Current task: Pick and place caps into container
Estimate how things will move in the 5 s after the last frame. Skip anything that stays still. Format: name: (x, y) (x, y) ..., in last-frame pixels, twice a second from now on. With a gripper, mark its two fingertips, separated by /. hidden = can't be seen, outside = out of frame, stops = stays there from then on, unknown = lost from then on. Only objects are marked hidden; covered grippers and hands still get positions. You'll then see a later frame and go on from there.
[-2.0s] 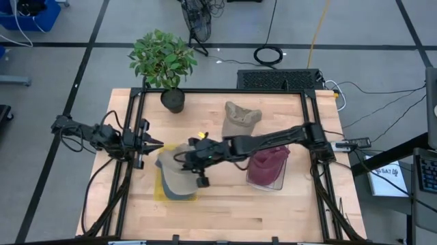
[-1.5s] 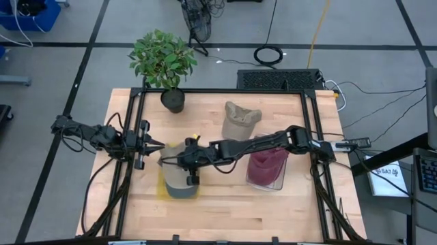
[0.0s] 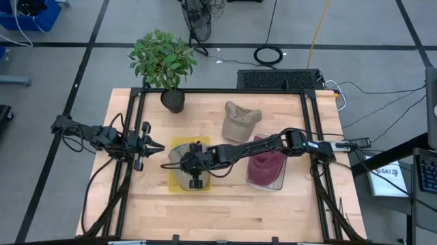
robot's left gripper: (166, 148)/(166, 149) (166, 147)/(166, 149) (166, 150)/(165, 152) (166, 151)/(166, 153) (166, 151)/(166, 153) (166, 150)/(166, 152) (167, 147)/(167, 149) (169, 142)/(169, 144) (174, 143)/(174, 145) (178, 145)/(178, 147) (180, 147)/(180, 149)
robot's right gripper: (185, 168)/(185, 168) (186, 169)/(186, 168) (185, 173)/(185, 167) (197, 171)/(197, 164) (250, 168)/(250, 168) (281, 158)/(281, 158) (287, 154)/(287, 154) (284, 157)/(284, 157) (285, 155)/(285, 155) (282, 152)/(282, 152) (286, 149)/(286, 149)

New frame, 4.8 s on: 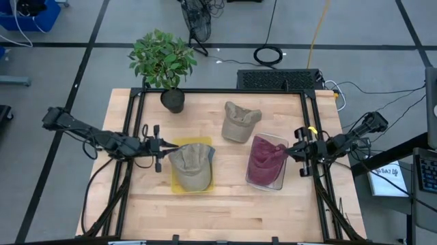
robot's left gripper: (180, 147)/(180, 148) (180, 148)/(180, 150) (181, 147)/(181, 149) (181, 147)/(181, 149) (181, 147)/(181, 148) (195, 129)/(196, 130) (231, 105)/(232, 107) (242, 112)/(243, 116) (241, 113)/(241, 125) (238, 116)/(238, 128) (238, 121)/(237, 124)

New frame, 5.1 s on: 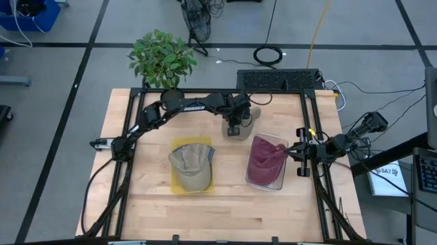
beige cap: (240, 120) (220, 108) (194, 115) (186, 144) (190, 161) (190, 167) stops
robot's left gripper: (238, 121)/(238, 122) (235, 108)/(235, 108) (179, 112)/(179, 112) (185, 147)/(185, 147) (192, 163)/(192, 163) (191, 173)/(191, 173) (189, 175)/(190, 178) (184, 174)/(185, 183) (162, 149)/(162, 150) (158, 143)/(158, 143) (159, 136)/(159, 136)

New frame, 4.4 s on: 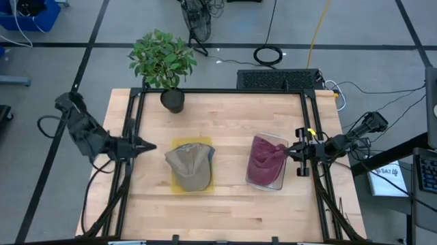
robot's left gripper: (158, 146)/(158, 147) (159, 137)/(159, 137) (162, 139)/(162, 139) (168, 149)/(168, 149) (169, 152)/(169, 152) stops

